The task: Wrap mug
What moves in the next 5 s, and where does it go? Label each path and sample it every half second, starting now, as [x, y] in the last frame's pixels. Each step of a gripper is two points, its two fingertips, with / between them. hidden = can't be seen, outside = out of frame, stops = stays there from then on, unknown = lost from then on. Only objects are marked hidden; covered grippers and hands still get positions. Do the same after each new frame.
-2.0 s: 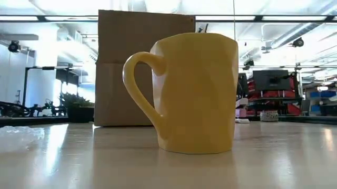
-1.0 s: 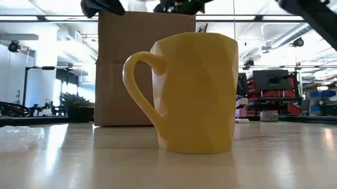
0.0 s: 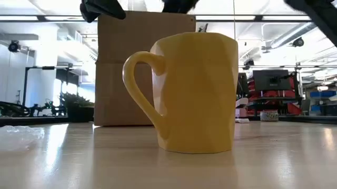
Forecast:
clear bubble wrap sheet: [16, 139] [16, 139] [16, 139] [16, 139] [15, 138] [13, 138] [27, 87] [50, 64] [65, 66] [79, 67] [80, 68]
left gripper: [124, 17]/[113, 15] [119, 18]/[108, 15] [90, 12]/[79, 14] [44, 47]/[33, 39] [13, 88]/[7, 79] [0, 130]/[0, 126] [24, 47]/[16, 45] outside outside outside outside
right gripper: [168, 21]/[178, 22] outside outside [235, 65]/[232, 60] [237, 64]/[234, 59] [241, 62]/[239, 58] [241, 57]/[239, 53] [249, 26]/[246, 24] [244, 17]/[241, 15] [239, 8]/[236, 6] outside

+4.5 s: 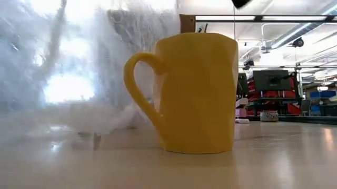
clear bubble wrap sheet: [79, 67] [80, 68] [81, 69] [82, 69] [83, 70] [95, 71] [117, 73] [135, 78] [154, 82] [165, 86] [171, 90]
left gripper: outside outside outside outside outside outside outside outside [74, 105]/[68, 104] [66, 97]/[61, 96] [53, 83]/[48, 82]
right gripper: [239, 8]/[236, 6] outside outside outside outside [185, 13]/[181, 9] outside outside [262, 60]/[258, 58] [274, 62]/[270, 60] [295, 66]/[291, 64]

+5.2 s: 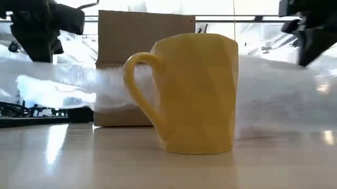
yellow mug: [190, 93] [190, 93] [190, 93] [190, 93] [190, 93] [211, 60] [213, 55] [199, 73] [189, 89] [190, 95] [184, 98]
clear bubble wrap sheet: [174, 91] [174, 110] [174, 116] [174, 117] [174, 117] [170, 105] [169, 106] [170, 119] [171, 130] stops
left gripper: [48, 78]/[43, 77] [41, 113]/[35, 112] [74, 77]/[63, 70] [117, 48]/[95, 48] [136, 75]/[125, 78] [133, 77]/[127, 80] [116, 82]/[111, 83] [92, 95]/[87, 94] [73, 104]/[68, 102] [74, 98]/[69, 97] [78, 96]/[74, 95]
right gripper: [304, 67]/[300, 65] [328, 104]/[322, 102] [322, 68]/[308, 71] [272, 33]/[250, 28] [224, 51]/[208, 46] [226, 24]/[214, 21] [222, 24]/[214, 21] [206, 51]/[201, 48] [192, 73]/[191, 71] [187, 79]/[191, 76] [219, 84]/[223, 81]

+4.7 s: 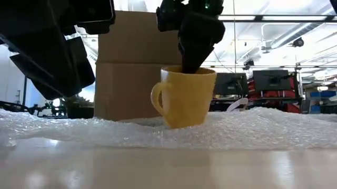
yellow mug: [186, 97] [183, 98] [181, 100] stops
clear bubble wrap sheet: [171, 131] [171, 131] [171, 131] [170, 126] [166, 117] [152, 112] [141, 107] [140, 108] [141, 108] [140, 110] [140, 111]
left gripper: [74, 97]/[69, 97] [81, 95]/[77, 95] [88, 93]/[84, 93] [97, 91]/[91, 90] [111, 84]/[104, 83] [144, 60]/[137, 60] [171, 41]/[163, 43] [174, 47]/[166, 53] [180, 59]/[173, 66] [179, 69]/[175, 75] [179, 71]/[175, 77]
right gripper: [188, 80]/[191, 78] [240, 87]/[244, 84] [292, 94]/[297, 90] [304, 102]/[309, 99] [283, 104]/[287, 103] [231, 74]/[236, 77] [188, 51]/[193, 57] [182, 52]/[187, 57] [188, 49]/[191, 52] [202, 52]/[200, 47] [207, 63]/[203, 58]

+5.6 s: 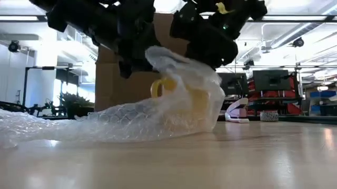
yellow mug: [184, 100] [186, 100] [187, 99] [203, 95] [202, 98] [201, 101] [207, 99] stops
clear bubble wrap sheet: [140, 111] [141, 111] [142, 110] [158, 110] [154, 111] [151, 111] [159, 111] stops
left gripper: [173, 66]/[168, 72] [166, 84]/[162, 88] [159, 102]/[155, 103] [174, 101]/[170, 104] [172, 118]/[165, 120] [171, 135]/[161, 135] [174, 105]/[167, 106] [181, 70]/[176, 73] [191, 61]/[185, 66] [193, 64]/[187, 70] [192, 64]/[187, 70]
right gripper: [191, 71]/[197, 75] [192, 70]/[198, 74] [193, 69]/[199, 74] [216, 66]/[223, 68] [211, 67]/[219, 70] [206, 68]/[214, 71] [212, 63]/[220, 66] [210, 62]/[218, 64] [209, 58]/[211, 59] [208, 52]/[202, 50] [215, 50]/[209, 48]

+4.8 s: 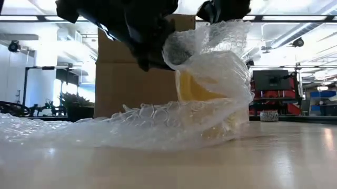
yellow mug: [207, 99] [207, 99] [210, 99] [209, 99] [209, 99] [211, 99] [213, 98] [217, 98] [219, 97] [221, 97] [222, 97]
clear bubble wrap sheet: [162, 109] [161, 112] [162, 112] [160, 116] [158, 118] [158, 118] [158, 119] [157, 122] [157, 125] [158, 128] [158, 129]
left gripper: [193, 64]/[187, 70] [192, 64]/[186, 70] [191, 61]/[185, 68] [201, 57]/[195, 62] [203, 59]/[197, 65] [202, 64]/[196, 72] [191, 47]/[186, 54] [198, 50]/[193, 56] [210, 58]/[205, 65] [215, 60]/[209, 67] [216, 60]/[211, 68]
right gripper: [216, 46]/[210, 44] [215, 57]/[209, 54] [216, 65]/[210, 63] [217, 68]/[211, 66] [221, 65]/[215, 63] [225, 65]/[219, 63] [223, 71]/[217, 69] [225, 71]/[218, 69] [226, 70]/[220, 68] [228, 63]/[222, 60] [233, 61]/[227, 58]

